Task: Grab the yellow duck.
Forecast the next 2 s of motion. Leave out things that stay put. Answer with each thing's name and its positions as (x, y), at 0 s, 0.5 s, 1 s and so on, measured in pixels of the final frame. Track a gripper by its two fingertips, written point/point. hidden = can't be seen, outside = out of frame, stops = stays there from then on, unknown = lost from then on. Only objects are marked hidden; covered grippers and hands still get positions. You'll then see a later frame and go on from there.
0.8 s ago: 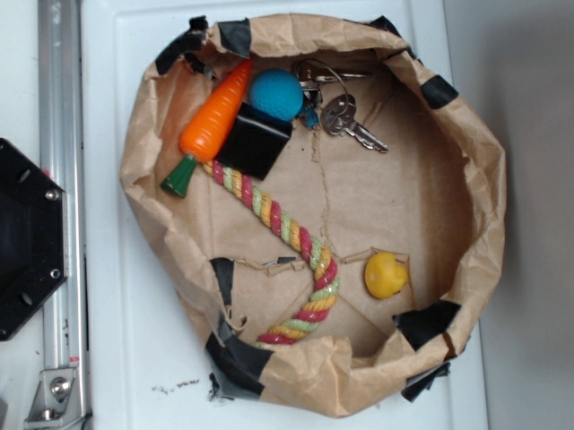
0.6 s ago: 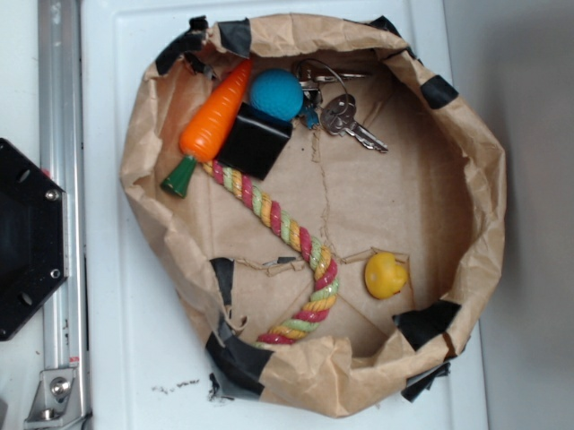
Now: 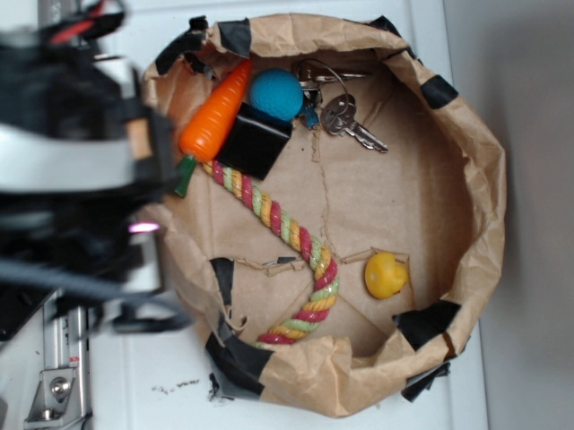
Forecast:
black robot gripper: (135, 148)/(161, 202) (216, 162)/(262, 202) (323, 202)/(381, 228) (344, 232)/(400, 255) (360, 253)/(407, 269)

